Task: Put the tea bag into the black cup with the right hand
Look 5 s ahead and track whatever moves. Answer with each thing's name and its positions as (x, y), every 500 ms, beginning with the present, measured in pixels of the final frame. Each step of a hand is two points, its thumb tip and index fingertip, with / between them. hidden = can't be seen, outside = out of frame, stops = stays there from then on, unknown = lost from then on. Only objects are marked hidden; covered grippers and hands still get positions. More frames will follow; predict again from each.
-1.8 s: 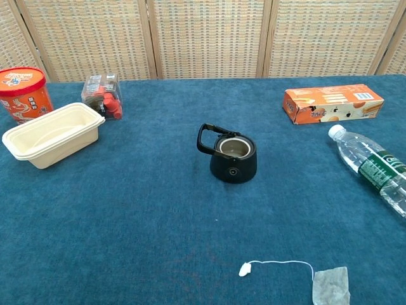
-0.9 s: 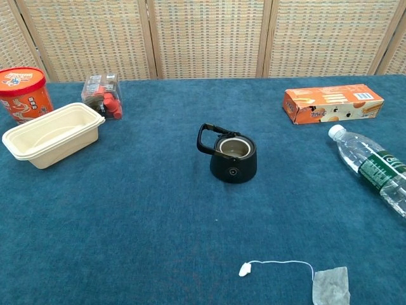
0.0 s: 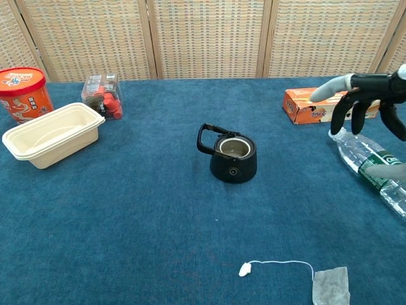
right robot hand: (365, 170)/(311, 100) (330, 208)/(276, 156) (309, 235)/(264, 198) (294, 254)/(261, 228) (284, 269)/(260, 249) (275, 277)/(253, 259) (266, 277)/(247, 261) (260, 276)/(246, 263) (255, 279)/(242, 265) (251, 279)/(240, 268) (246, 275)/(241, 268)

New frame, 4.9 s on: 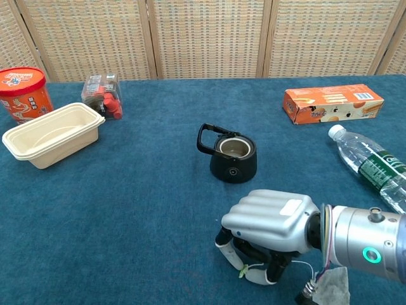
tea bag with string and tag: (330, 286) (330, 286) (330, 286) (316, 274) (278, 240) (240, 191) (247, 167) (247, 136) (246, 139) (237, 141) (235, 145)
right robot hand: (247, 275)/(241, 268) (244, 272)/(240, 269) (242, 261)/(239, 258) (239, 209)/(236, 205) (245, 157)/(241, 154) (244, 115)/(241, 111) (242, 77)/(239, 74) (252, 51)/(249, 48) (250, 60)/(247, 57) (249, 78)/(246, 76) (249, 96)/(247, 94)

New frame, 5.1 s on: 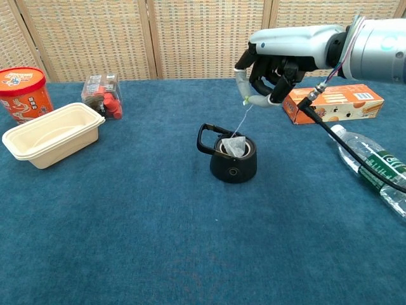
right robot hand: (249, 100)/(247, 97) (251, 126)/(248, 124) (252, 139)/(242, 132) (247, 133)/(233, 120) (247, 144)/(231, 123) (252, 131)/(232, 133) (261, 132)/(238, 142) (260, 139)/(238, 149) (256, 145)/(237, 153) (253, 147)/(236, 154) (254, 135)/(234, 143)

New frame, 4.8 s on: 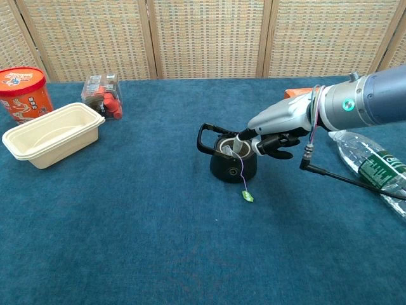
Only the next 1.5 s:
right robot hand: (253, 144)/(236, 152) (262, 116)/(239, 124) (309, 70)/(282, 74) (390, 38)/(380, 37)

